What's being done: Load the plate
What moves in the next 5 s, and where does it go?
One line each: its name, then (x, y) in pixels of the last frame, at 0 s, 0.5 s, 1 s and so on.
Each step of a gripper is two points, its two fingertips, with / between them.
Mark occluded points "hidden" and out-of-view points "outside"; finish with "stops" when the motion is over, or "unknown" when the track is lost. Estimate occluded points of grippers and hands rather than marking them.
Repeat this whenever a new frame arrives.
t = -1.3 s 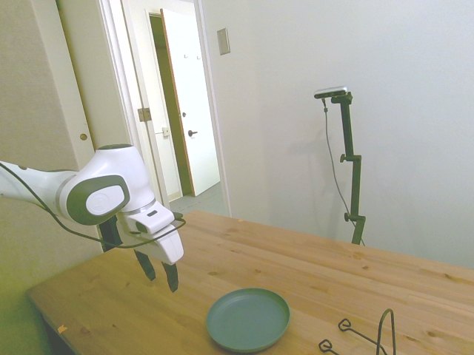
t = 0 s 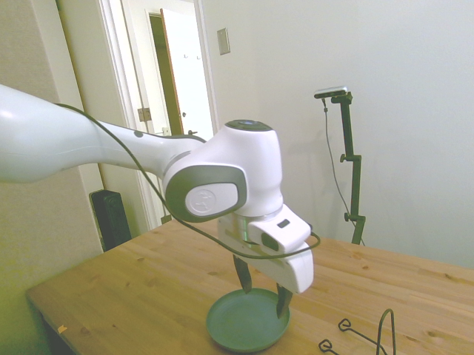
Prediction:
green plate: (248, 320) (248, 320) (248, 320) (248, 320) (248, 320) (247, 320) (249, 313) (258, 294) (288, 280) (326, 281) (360, 284)
gripper: (285, 314)/(255, 290) (302, 339)/(271, 311) (288, 339)/(260, 310) (287, 341)/(260, 313) (283, 343)/(266, 325) (279, 342)/(272, 335) (277, 333)/(277, 333) (289, 296)/(289, 296) (310, 257)/(310, 257) (344, 257)/(344, 257) (375, 252)/(375, 252)

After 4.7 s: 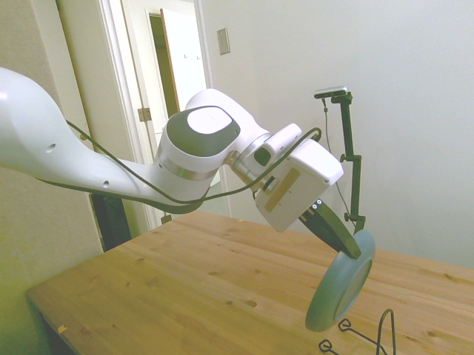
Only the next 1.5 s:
green plate: (341, 281) (368, 287) (372, 295) (363, 290)
gripper: (356, 251)/(356, 251) (383, 255)/(383, 255) (381, 260)/(381, 260) (372, 260)/(372, 260)

